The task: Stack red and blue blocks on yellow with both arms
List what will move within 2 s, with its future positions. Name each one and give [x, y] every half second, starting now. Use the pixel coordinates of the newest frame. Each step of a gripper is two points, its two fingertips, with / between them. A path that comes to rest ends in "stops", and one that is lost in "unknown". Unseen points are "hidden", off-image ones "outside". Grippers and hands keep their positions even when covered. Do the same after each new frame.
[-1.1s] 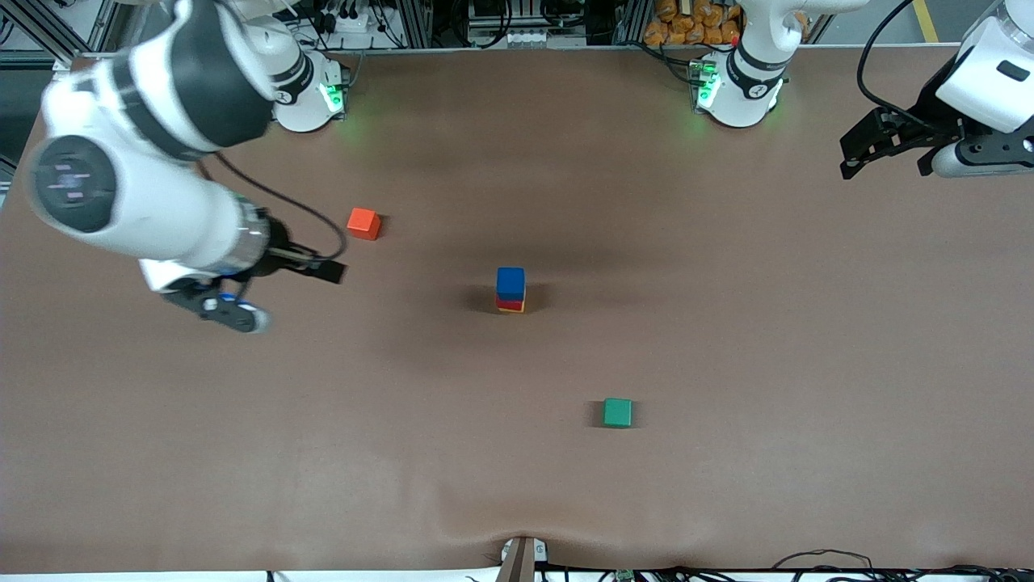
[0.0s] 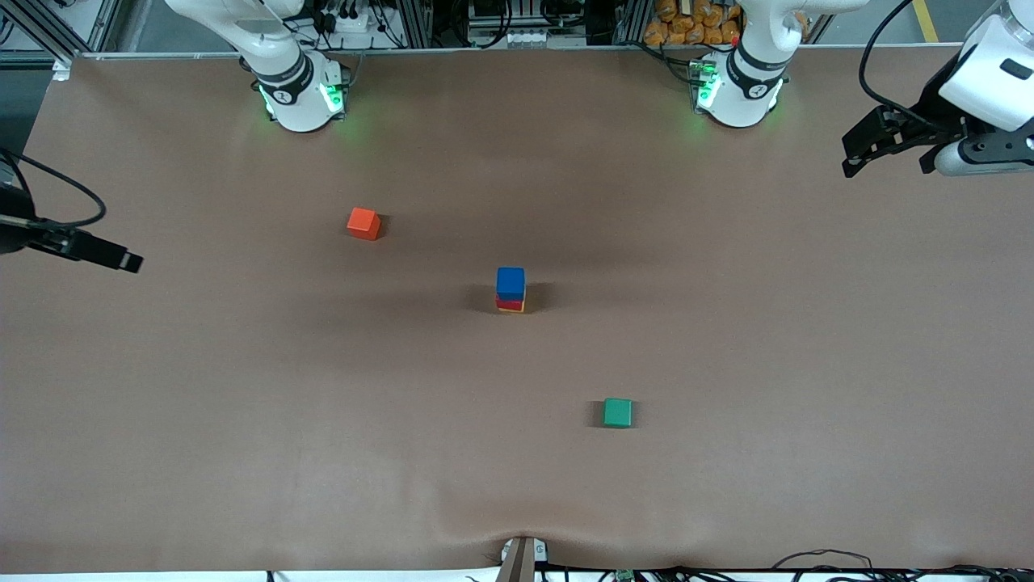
robot's left gripper: [851, 174]/[923, 170] [872, 171]/[945, 164] stops
robot's right gripper: [84, 248]/[139, 265] [62, 201]/[123, 217] [88, 192]/[152, 197] [89, 185]/[154, 185] [80, 187]/[147, 185]

